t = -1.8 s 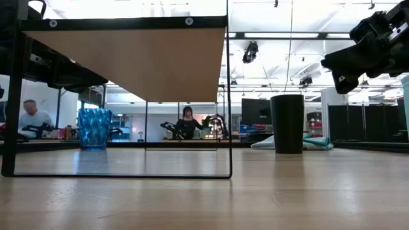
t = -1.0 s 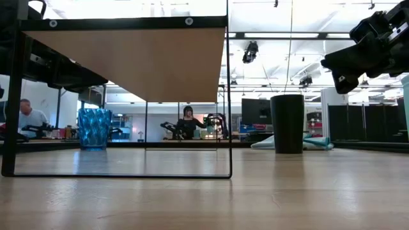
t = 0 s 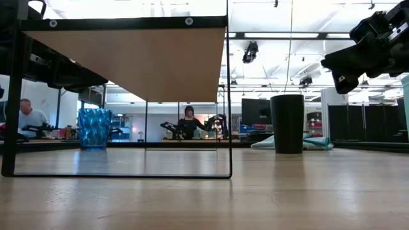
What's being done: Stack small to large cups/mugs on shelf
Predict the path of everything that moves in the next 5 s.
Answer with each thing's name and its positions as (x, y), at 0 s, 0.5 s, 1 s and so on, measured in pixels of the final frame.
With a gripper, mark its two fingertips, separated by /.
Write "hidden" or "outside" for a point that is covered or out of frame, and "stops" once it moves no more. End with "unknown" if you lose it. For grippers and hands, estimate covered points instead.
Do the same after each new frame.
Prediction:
robot's left gripper: (106, 81)/(104, 80) (106, 81)/(104, 80) (106, 81)/(104, 80) (116, 35)/(115, 33) outside outside outside outside outside outside outside
robot's right gripper: (324, 60)/(321, 63) (323, 59)/(321, 62) (323, 59)/(321, 62) (330, 18)/(326, 22) outside outside outside outside outside outside outside

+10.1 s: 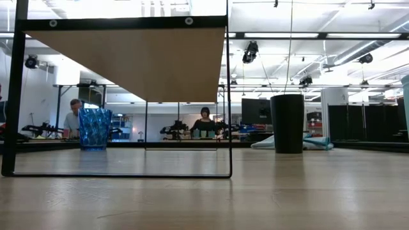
mint green mug: (406, 106) (406, 106) (406, 106) (406, 106) (406, 106) (406, 106) hidden hidden hidden hidden (191, 3)
robot's right gripper: outside outside/(374, 10) outside/(400, 46) outside/(408, 75) outside outside outside outside outside (236, 1)/(237, 1) outside

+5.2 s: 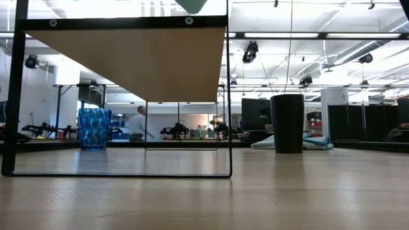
mint green mug: (191, 3) (191, 3) (190, 3) (191, 3) (192, 4) (191, 3) (192, 0) hidden (138, 5) (142, 4) (148, 2)

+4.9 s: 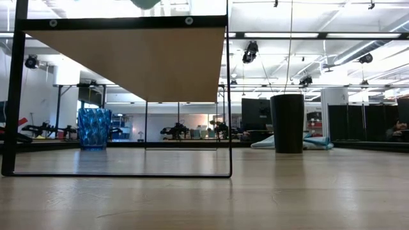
mint green mug: (146, 2) (155, 4) (150, 5) (142, 5) (145, 5) (148, 5) (151, 5) (153, 5) (143, 5) (136, 5) (135, 5)

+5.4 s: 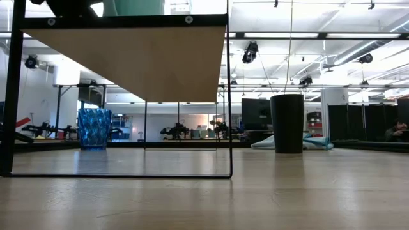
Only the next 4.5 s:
robot's left gripper: outside outside outside outside outside (85, 3)/(87, 1) (99, 28)/(101, 28) (107, 47)/(110, 46) (109, 62)/(112, 61) (108, 78)/(110, 77)
robot's right gripper: outside outside outside outside outside (242, 10)/(242, 10) (244, 19)/(244, 19) stops

